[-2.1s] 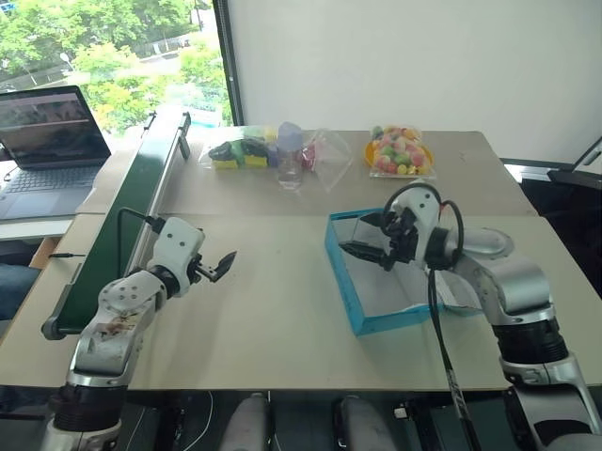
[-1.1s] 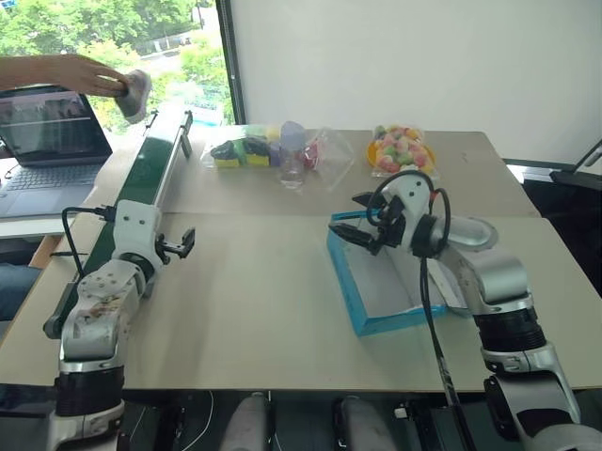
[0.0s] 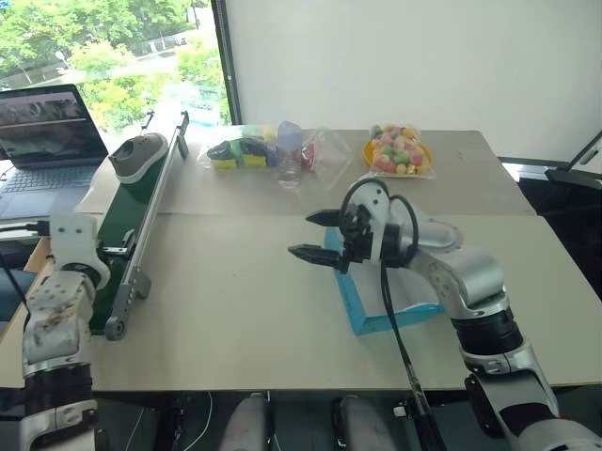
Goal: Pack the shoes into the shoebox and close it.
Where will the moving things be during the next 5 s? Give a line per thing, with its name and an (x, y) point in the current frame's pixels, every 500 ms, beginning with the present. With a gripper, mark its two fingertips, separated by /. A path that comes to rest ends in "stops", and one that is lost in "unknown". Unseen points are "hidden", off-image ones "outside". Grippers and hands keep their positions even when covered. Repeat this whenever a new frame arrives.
gray sneaker with white sole: (138, 157) (124, 185) (112, 213) (126, 211) (214, 166) (320, 178) (322, 175) (333, 170) (374, 158) (394, 214) (395, 252)
left gripper: (87, 228)/(133, 230) (70, 238)/(116, 241) (76, 237)/(114, 243) (98, 225)/(135, 231) (190, 186)/(220, 190) (293, 195)/(323, 205) (296, 191)/(326, 201) (290, 201)/(321, 213) (273, 227)/(303, 248) (297, 239)/(320, 273) (302, 244)/(324, 279)
right gripper: (288, 249)/(306, 218) (286, 259)/(302, 226) (292, 264)/(305, 232) (298, 250)/(314, 221) (302, 195)/(322, 183) (328, 162)/(344, 158) (337, 157)/(350, 155) (345, 153)/(355, 148) (376, 135)/(384, 128) (390, 196)/(394, 188) (384, 235)/(390, 227)

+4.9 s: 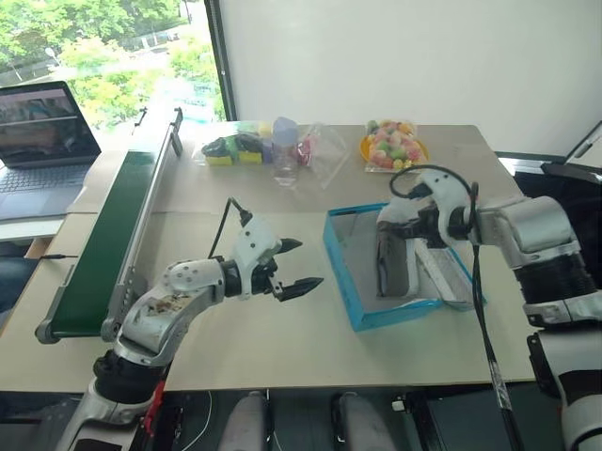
gray sneaker with white sole: (397, 249) (388, 264) (386, 265) (385, 266) (386, 267) (386, 267) (386, 267) (386, 267) (386, 267) (388, 266) (382, 263)
gray sneaker with white sole: hidden hidden hidden (148, 121) (141, 141) (129, 167) (121, 192) (112, 218) (150, 200) (213, 163) (332, 163)
left gripper: (303, 243)/(324, 279) (301, 248)/(327, 281) (238, 232)/(272, 252) (174, 215)/(217, 224) (105, 233)/(152, 234) (94, 239)/(141, 241) (96, 232)/(133, 233) (99, 227)/(124, 227) (139, 204)/(157, 203) (199, 170)/(217, 169) (318, 175)/(335, 179)
right gripper: (387, 232)/(391, 225) (374, 245)/(383, 238) (334, 233)/(348, 217) (294, 222)/(314, 196) (276, 223)/(298, 195) (280, 254)/(296, 221) (281, 255)/(298, 223) (282, 255)/(301, 224) (283, 223)/(302, 202) (285, 168)/(305, 165) (314, 148)/(333, 146)

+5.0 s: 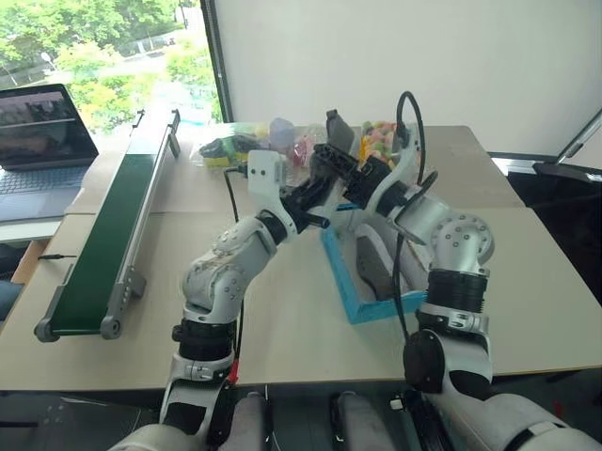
gray sneaker with white sole: (332, 163) (329, 176) (360, 212) (390, 248) (378, 228) (371, 254) (367, 255) (362, 256) (363, 256) stops
blue shoebox with hinged lid: (396, 261) (396, 261) (396, 261) (396, 261) (396, 261) (396, 261) (393, 257) (388, 251) (388, 251) (391, 252) (394, 253)
left gripper: (318, 175)/(335, 179) (319, 182)/(336, 186) (293, 187)/(314, 194) (268, 192)/(293, 202) (262, 195)/(286, 205) (259, 196)/(283, 207) (258, 208)/(283, 219) (259, 221)/(285, 233) (284, 217)/(309, 234) (306, 216)/(325, 238) (327, 215)/(342, 242)
right gripper: (314, 148)/(333, 146) (321, 163)/(330, 154) (348, 198)/(355, 190) (374, 233)/(379, 225) (362, 212)/(367, 205) (354, 240)/(357, 232) (350, 243)/(355, 234) (344, 249)/(350, 238) (332, 225)/(345, 215) (384, 256)/(396, 248) (436, 287)/(447, 280)

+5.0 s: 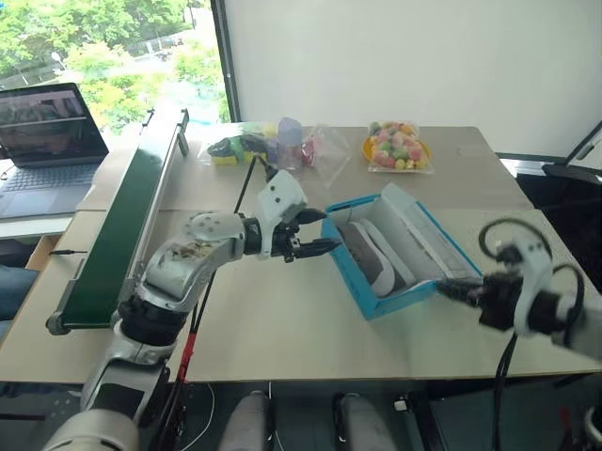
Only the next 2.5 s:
blue shoebox with hinged lid: (394, 253) (388, 251) (390, 251) (402, 234) (375, 254) (378, 255)
left gripper: (327, 215)/(342, 242) (318, 214)/(331, 242) (306, 210)/(320, 237) stops
right gripper: (436, 287)/(447, 280) (441, 307)/(439, 293) (428, 300)/(434, 286) (433, 272)/(444, 261) (404, 235)/(417, 235) (364, 258)/(356, 240)

